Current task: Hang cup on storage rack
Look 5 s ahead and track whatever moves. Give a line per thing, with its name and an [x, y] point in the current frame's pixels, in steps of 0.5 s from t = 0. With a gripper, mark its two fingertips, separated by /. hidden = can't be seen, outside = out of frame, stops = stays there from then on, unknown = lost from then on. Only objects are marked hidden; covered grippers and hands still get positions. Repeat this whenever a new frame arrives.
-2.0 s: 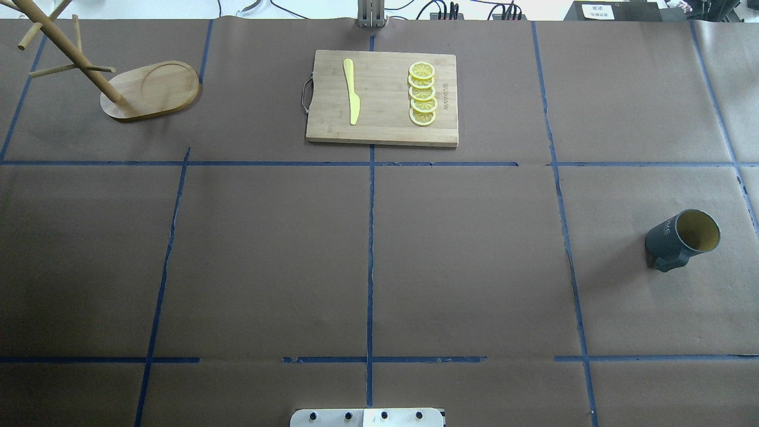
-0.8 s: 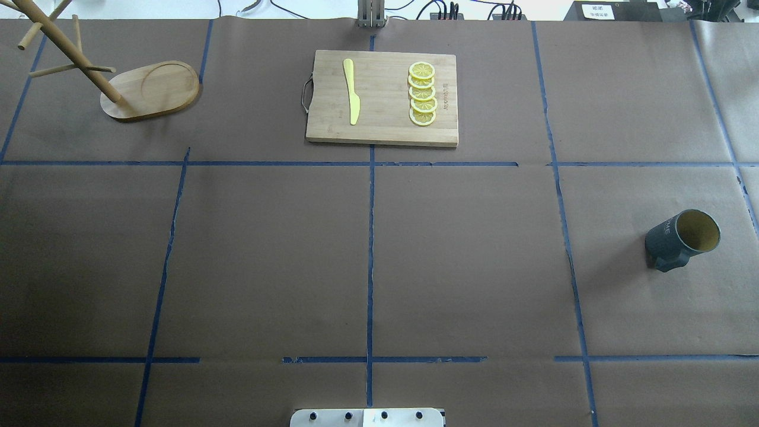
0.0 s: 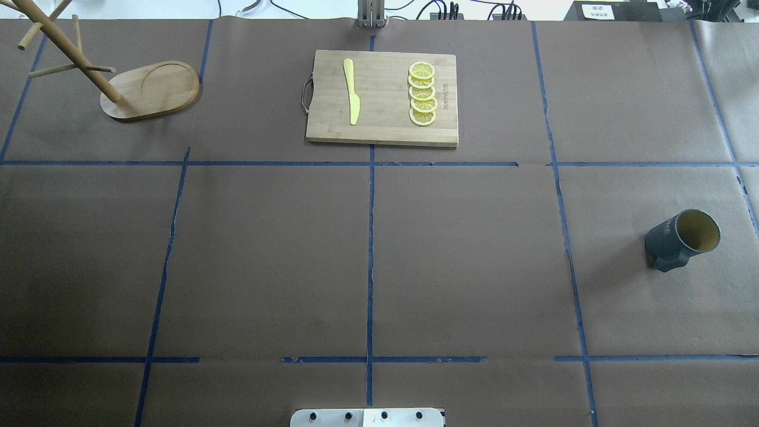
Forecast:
dark teal mug: [682, 240] [682, 240] [682, 240] [682, 240] [682, 240] [682, 240] [682, 240] [682, 240] [681, 239] [674, 233] [637, 213]
robot's right gripper: outside outside outside outside [737, 191]/outside [708, 211]/[750, 218] [695, 222]/[739, 226] [691, 230]/[734, 234] [689, 237]/[722, 239] [700, 237]/[702, 238] [660, 207]/[662, 208]

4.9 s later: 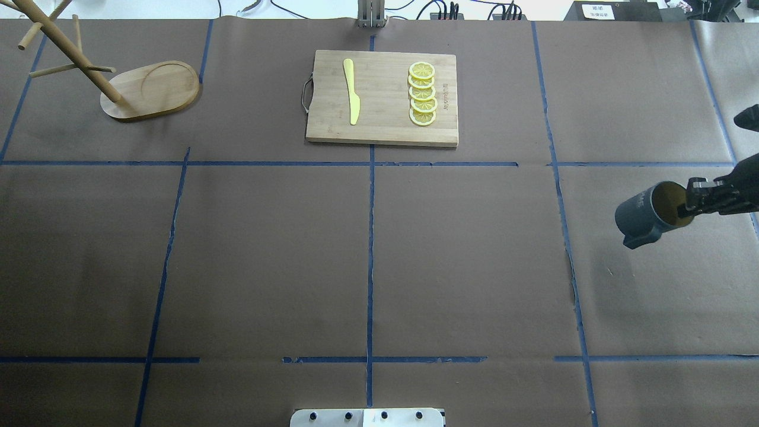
dark teal mug: [653, 213] [513, 210] [388, 206] [360, 206] [355, 219] [356, 231] stops
robot's left gripper: outside outside outside outside outside outside outside outside [18, 133]/[50, 159] [143, 142]/[172, 175] [259, 185]/[288, 223]
robot's right gripper: [670, 213]/[672, 213] [529, 207]/[531, 208] [412, 215]/[414, 217] [378, 215]/[380, 216] [374, 226]/[376, 228] [372, 235]/[376, 237] [360, 224]/[387, 245] [370, 191]/[408, 222] [441, 158]/[487, 186] [541, 140]/[593, 149] [659, 126]/[708, 115]

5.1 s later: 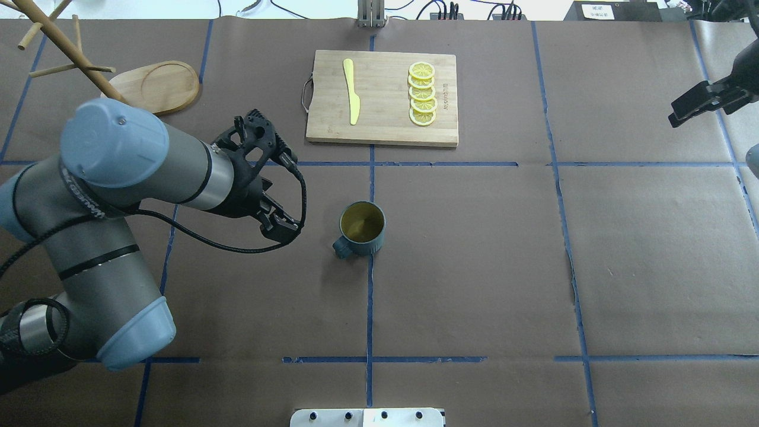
dark teal mug: [361, 230] [361, 230] [361, 230] [361, 230] [361, 230] [348, 197] [332, 153] [316, 110] [283, 46] [250, 10] hidden
robot's left gripper: [269, 190]/[297, 227] [298, 216]/[326, 252] [310, 229]/[338, 263] [322, 228]/[349, 261] [327, 232]/[349, 258] [339, 240]/[346, 247] [325, 197]/[333, 203] [308, 141]/[317, 140] [282, 77]/[290, 71] [256, 35]/[259, 25] outside
robot's right gripper: [671, 125]/[719, 113] [700, 126]/[747, 112] [702, 125]/[750, 112] [705, 122]/[752, 109] [705, 120]/[753, 108] [707, 120]/[755, 108] [747, 121]/outside outside outside outside outside

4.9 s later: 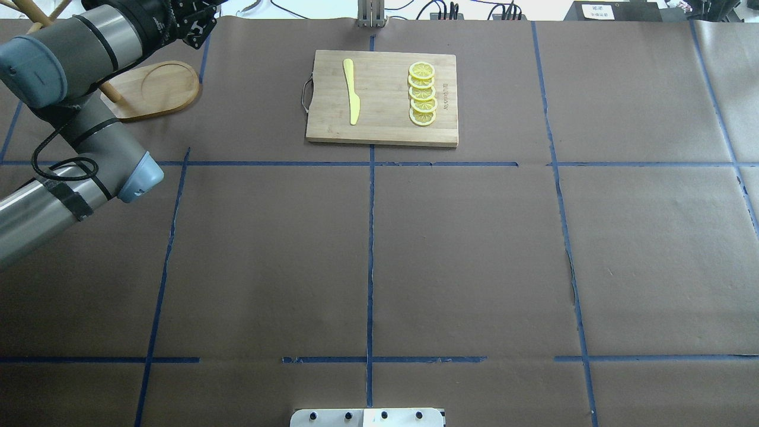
dark teal mug: hidden hidden hidden hidden [128, 0] [128, 2] [125, 7] [123, 11] [117, 14] stops
robot's left gripper: outside outside outside outside outside [131, 8]/outside [128, 15]/[119, 3] [127, 19]/[119, 8] stops

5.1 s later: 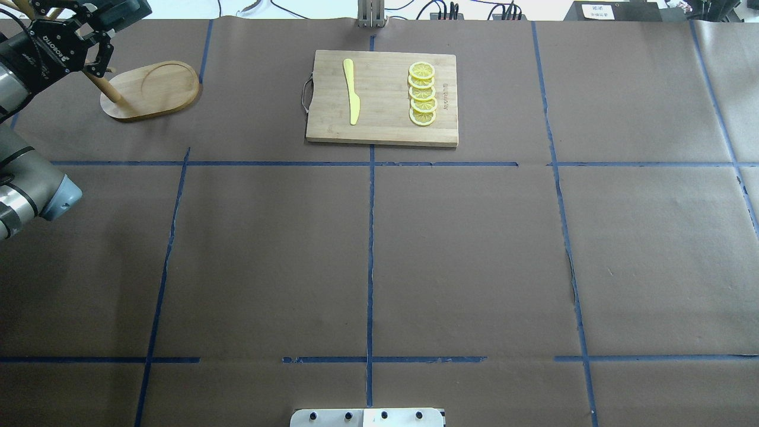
dark teal mug: [117, 9] [118, 2] [115, 0] [104, 0] [87, 0] [67, 0] hidden hidden hidden hidden hidden
robot's left gripper: [122, 18]/[114, 7] [124, 9]/outside [120, 4]/outside [111, 4]/outside [89, 5]/outside outside outside outside outside stops

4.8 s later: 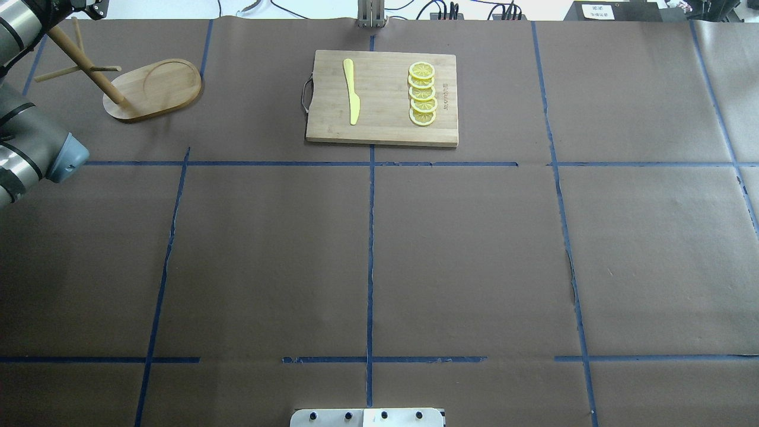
robot's left gripper: outside outside outside outside outside outside outside [97, 0]/outside [94, 6]/outside [94, 10]/outside [101, 31]/outside

